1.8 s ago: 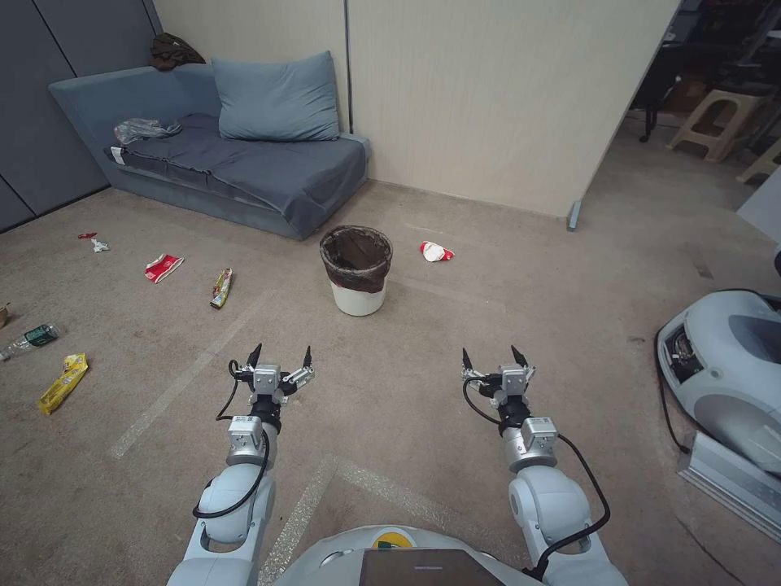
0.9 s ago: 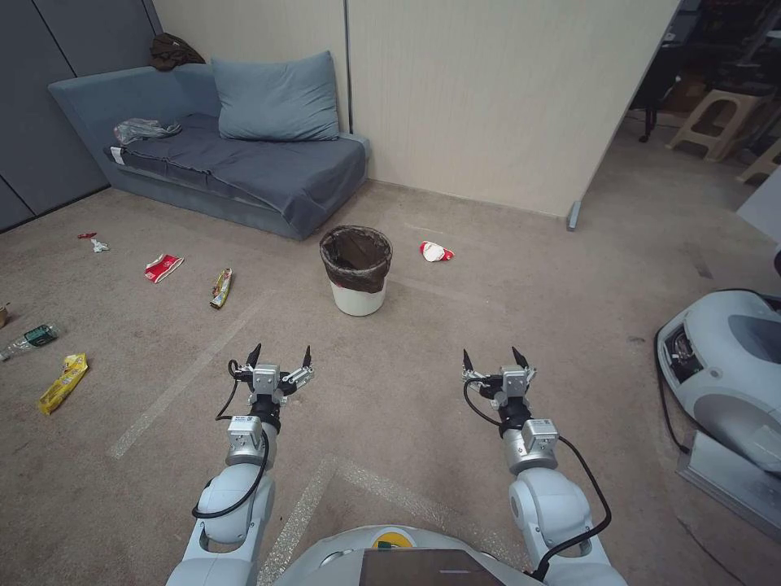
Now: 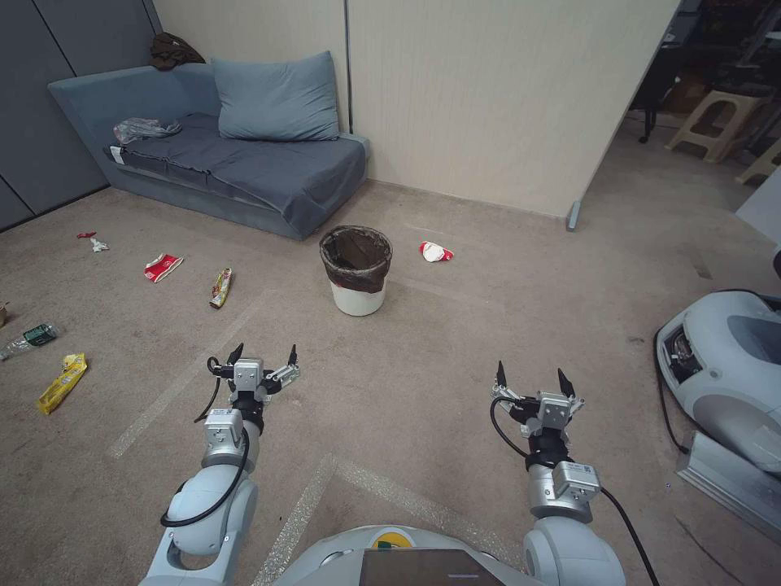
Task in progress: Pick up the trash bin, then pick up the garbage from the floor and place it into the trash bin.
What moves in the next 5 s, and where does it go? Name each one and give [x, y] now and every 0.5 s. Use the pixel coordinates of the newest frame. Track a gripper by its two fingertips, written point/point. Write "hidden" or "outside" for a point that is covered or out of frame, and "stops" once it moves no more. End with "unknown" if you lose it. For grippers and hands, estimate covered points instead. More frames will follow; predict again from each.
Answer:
white trash bin with black liner: [356, 270] [356, 270] [356, 271] [357, 277] [357, 292] [356, 310] [352, 338] [350, 360] [350, 377] [349, 393] [349, 397]
crushed red and white paper cup: [436, 252] [436, 252] [436, 252] [438, 258] [442, 269] [445, 282] [449, 302] [452, 317] [455, 327] [458, 337] [459, 339]
robot's left gripper: [244, 342]/[295, 343] [238, 352]/[290, 355] [242, 352]/[293, 355] [240, 351]/[292, 353] [238, 349]/[291, 351] [237, 351]/[290, 353] [238, 347]/[291, 349] [236, 348]/[289, 350] [233, 343]/[286, 344] [244, 352]/[296, 356] [289, 365]/[334, 370]
robot's right gripper: [559, 372]/[502, 363] [556, 368]/[501, 359] [551, 357]/[496, 352] [545, 354]/[492, 351] stops

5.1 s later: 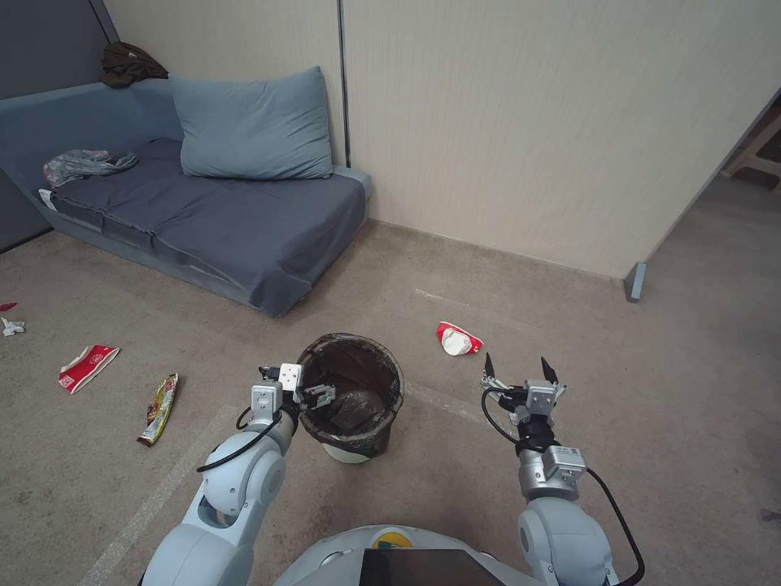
white trash bin with black liner: [349, 397] [349, 397] [347, 397] [340, 398] [349, 400] [340, 389] [345, 369] [347, 376] stops
crushed red and white paper cup: [459, 339] [459, 339] [459, 339] [459, 339] [459, 339] [459, 339] [459, 339] [459, 339] [459, 340] [464, 364] [476, 413]
robot's left gripper: [290, 372]/[335, 374] [278, 375]/[322, 373] [283, 383]/[325, 381] [294, 386]/[322, 386] [307, 383]/[311, 383] [296, 357]/[296, 357] [297, 327]/[297, 327] [295, 335]/[296, 335] stops

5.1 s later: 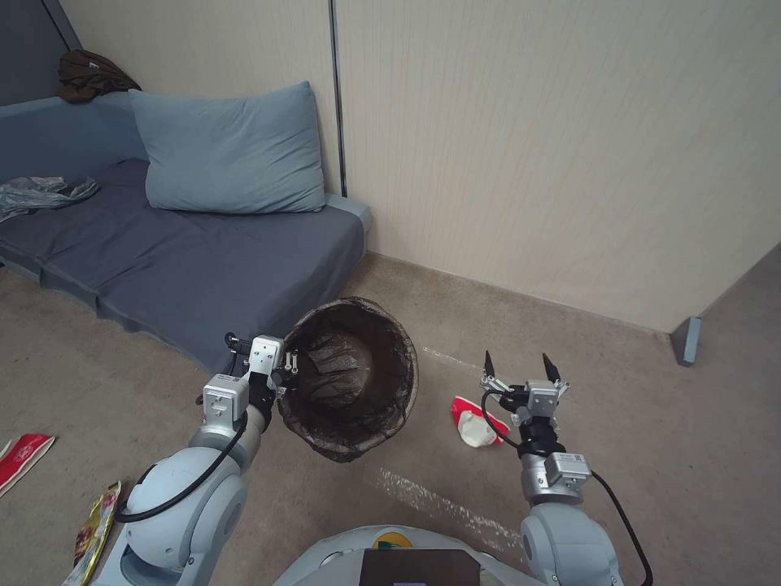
crushed red and white paper cup: [478, 424] [477, 425] [477, 425] [477, 425] [477, 425] [477, 425] [477, 425] [474, 424] [480, 426] [489, 403] [481, 346]
robot's right gripper: [545, 356]/[490, 352] [522, 371]/[476, 367] [494, 387]/[453, 385] [507, 405]/[467, 409] [503, 414]/[465, 420] [502, 407]/[467, 415] [500, 414]/[466, 421] [485, 423]/[464, 429] [477, 431]/[475, 432] [487, 407]/[487, 407] [473, 338]/[473, 338]

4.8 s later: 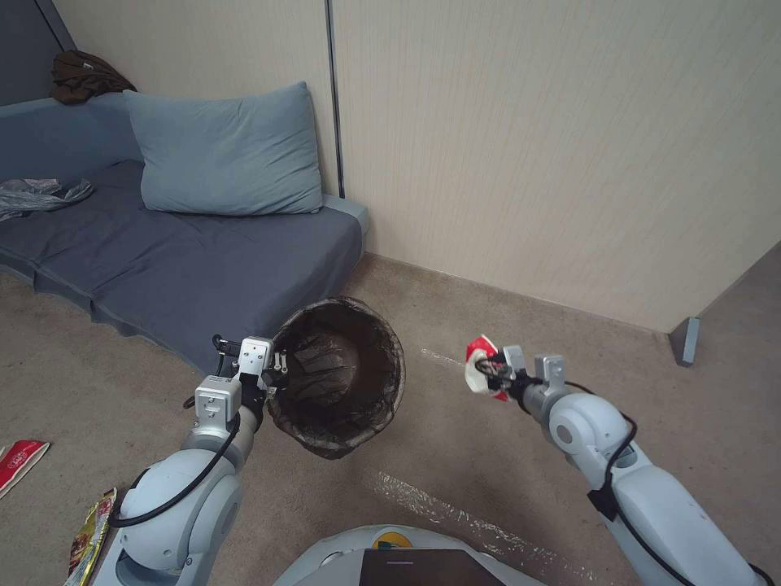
white trash bin with black liner: [336, 377] [337, 375] [337, 377] [337, 376] [337, 376] [335, 377] [334, 376] [335, 372] [334, 366] [331, 360] [329, 358]
crushed red and white paper cup: [487, 367] [472, 313] [447, 301] [399, 309] [361, 331] [330, 365] [319, 375] [322, 372] [321, 368] [317, 363] [315, 360]
robot's right gripper: [482, 366]/[482, 366] [473, 311]/[473, 311] [444, 300]/[444, 300] [397, 303]/[397, 304] [353, 329]/[353, 329] [338, 345]/[334, 350] [349, 322]/[326, 345] [415, 252]/[375, 278] [469, 229]/[423, 248] [619, 237]/[548, 247] [591, 311]/[529, 312]

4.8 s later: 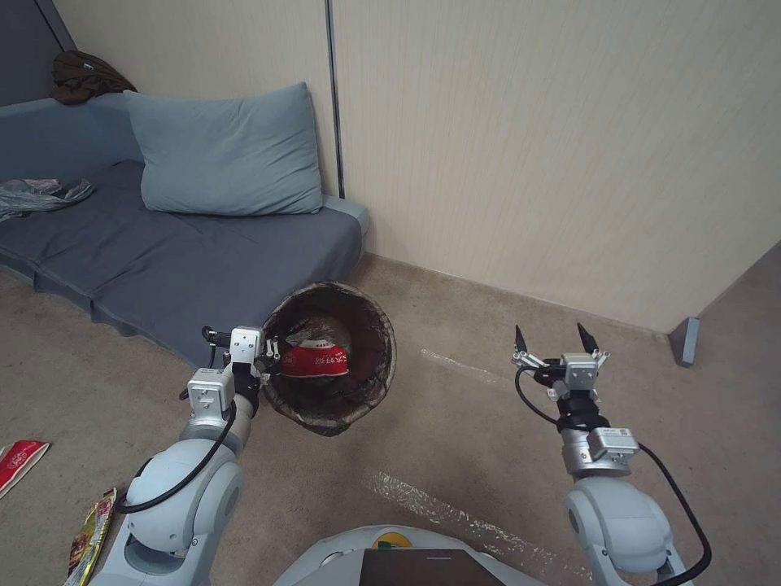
crushed red and white paper cup: [314, 359] [318, 361] [322, 363] [326, 365] stops
robot's right gripper: [610, 294]/[544, 296] [581, 325]/[521, 324] [580, 320]/[520, 319] [581, 320]/[521, 319] [576, 322]/[517, 320] stops

